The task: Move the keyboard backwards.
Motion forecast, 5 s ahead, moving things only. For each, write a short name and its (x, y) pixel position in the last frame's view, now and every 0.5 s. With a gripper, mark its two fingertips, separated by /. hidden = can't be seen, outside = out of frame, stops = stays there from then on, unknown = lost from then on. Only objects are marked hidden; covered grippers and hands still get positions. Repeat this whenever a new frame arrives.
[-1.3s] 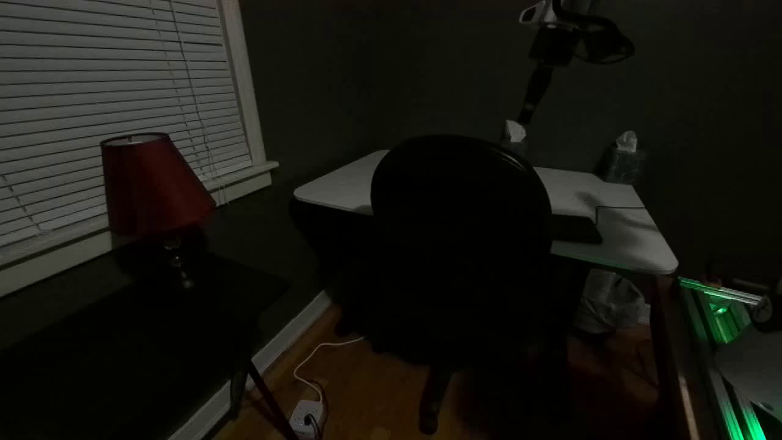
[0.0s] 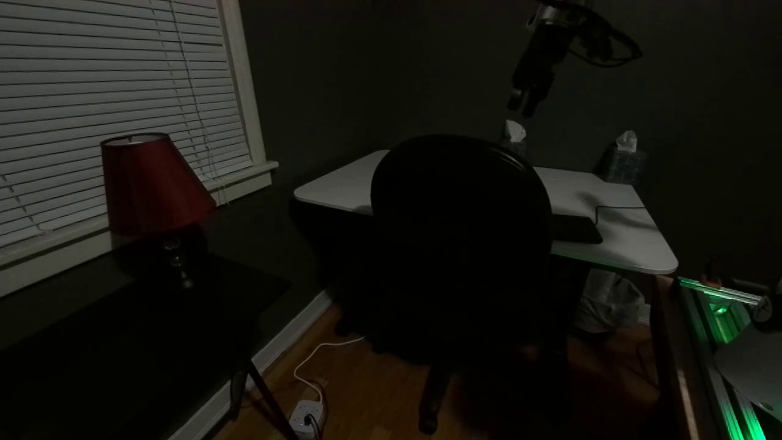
gripper: (526, 117)/(513, 111) (522, 135)/(498, 129) (499, 172)/(469, 170) (496, 181)/(467, 178) (501, 185)/(471, 183) (511, 201)/(481, 203) (509, 212)/(480, 216) (514, 216)/(485, 220) (509, 225)/(482, 226) (509, 226)/(481, 226) (498, 223)/(468, 221)

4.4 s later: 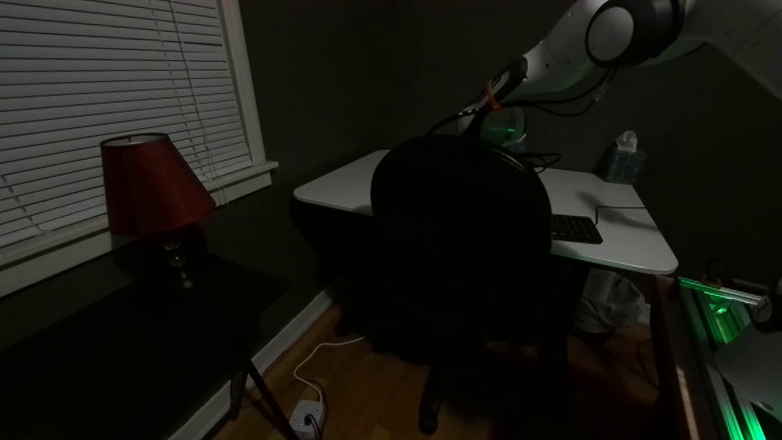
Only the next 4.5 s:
black keyboard: (522, 222) (514, 220) (506, 218) (497, 215) (490, 210) (488, 206) stops
gripper: (509, 226)/(482, 226) (501, 224)/(472, 222) (488, 220)/(460, 214) (479, 215)/(456, 206) (477, 210)/(456, 201) (480, 204)/(461, 194) (489, 193)/(472, 183) (499, 181)/(479, 174) (504, 172)/(481, 167) (501, 171)/(477, 170)

